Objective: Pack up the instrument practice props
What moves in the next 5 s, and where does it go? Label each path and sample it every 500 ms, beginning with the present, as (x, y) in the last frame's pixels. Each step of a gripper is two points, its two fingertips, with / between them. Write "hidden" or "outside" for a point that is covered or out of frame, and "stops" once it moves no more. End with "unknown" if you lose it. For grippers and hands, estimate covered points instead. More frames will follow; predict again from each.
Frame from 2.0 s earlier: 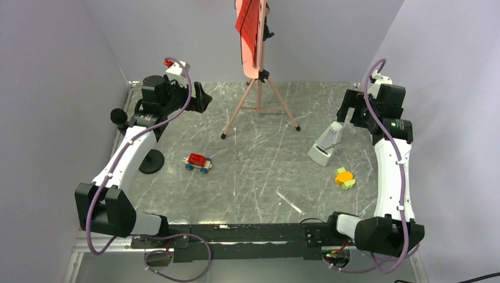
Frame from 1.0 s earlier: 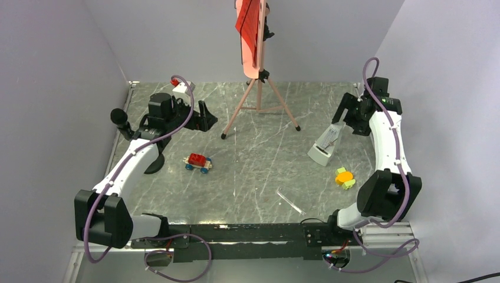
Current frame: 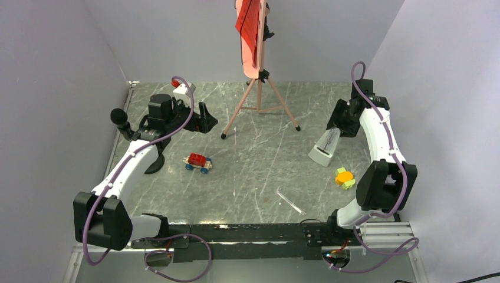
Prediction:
white metronome: (324, 147) (304, 149) (269, 161) (249, 167) stops
robot's left gripper: (200, 116)/(217, 121) (201, 116)/(218, 122) (206, 122)/(220, 132) (215, 134)/(222, 153) (239, 140)/(241, 161) (247, 139)/(247, 156) (247, 145)/(246, 155) stops
robot's right gripper: (328, 129)/(341, 135) (304, 135)/(316, 135) (266, 154)/(272, 144) (244, 161)/(246, 141) (274, 149)/(279, 128) (268, 166)/(270, 152) (259, 161)/(261, 151) (257, 163)/(258, 154) (257, 159)/(258, 154) (256, 158)/(256, 156) (253, 157)/(254, 155)

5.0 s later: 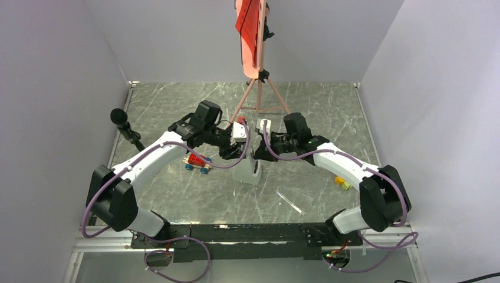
robot's left gripper: (247, 146)/(246, 157) (245, 145)/(246, 156) (243, 141)/(245, 157) (239, 133)/(243, 157) (226, 134)/(234, 156) (218, 136)/(228, 158) (216, 139)/(226, 162) stops
robot's right gripper: (253, 157)/(254, 155) (252, 159)/(252, 156) (251, 168)/(252, 154) (268, 170)/(272, 155) (280, 193)/(287, 176) (283, 198)/(290, 182) (289, 206)/(292, 189) (291, 206)/(292, 194) (298, 203)/(297, 190) (300, 201)/(299, 186) (301, 201)/(301, 187)

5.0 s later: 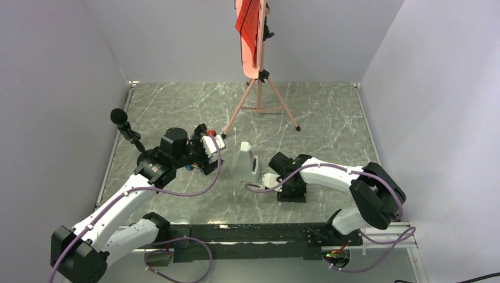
clear plastic metronome cover: hidden hidden (311, 171) (293, 141) (277, 115) (276, 122) (275, 130) (273, 139) (262, 148) (258, 150) (256, 151)
robot's left gripper: (213, 138)/(224, 160) (213, 138)/(224, 160) (219, 127)/(230, 150) (254, 117)/(262, 141) (265, 116)/(274, 139) (257, 113)/(267, 135) (238, 115)/(244, 138) (242, 135)/(242, 156) (244, 146)/(244, 154) stops
robot's right gripper: (301, 201)/(301, 187) (318, 200)/(317, 188) (296, 167)/(302, 155) (282, 126)/(292, 118) (276, 114)/(285, 109) (276, 115)/(285, 109) (279, 121)/(286, 111) (271, 145)/(273, 132) (260, 160)/(260, 147) stops

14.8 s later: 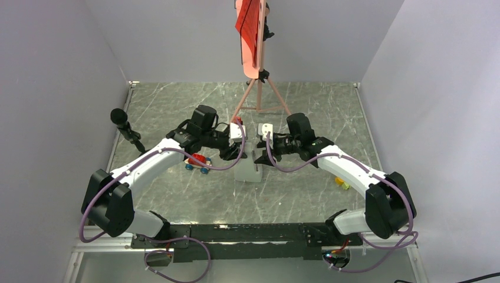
robot's left gripper: (246, 146)/(246, 156) (245, 146)/(246, 156) (245, 146)/(245, 155) (244, 145)/(244, 154) (243, 144)/(244, 154) (228, 138)/(234, 159) (220, 146)/(231, 162) (211, 146)/(223, 161) (206, 144)/(220, 159) (212, 147)/(223, 162) (216, 151)/(224, 169)
robot's right gripper: (255, 161)/(255, 148) (256, 160)/(257, 148) (257, 159)/(257, 147) (251, 159)/(251, 147) (250, 159)/(251, 147) (258, 159)/(258, 136) (258, 153)/(244, 132) (252, 154)/(236, 144) (254, 153)/(242, 147) (259, 150)/(255, 141) (258, 151)/(256, 141)

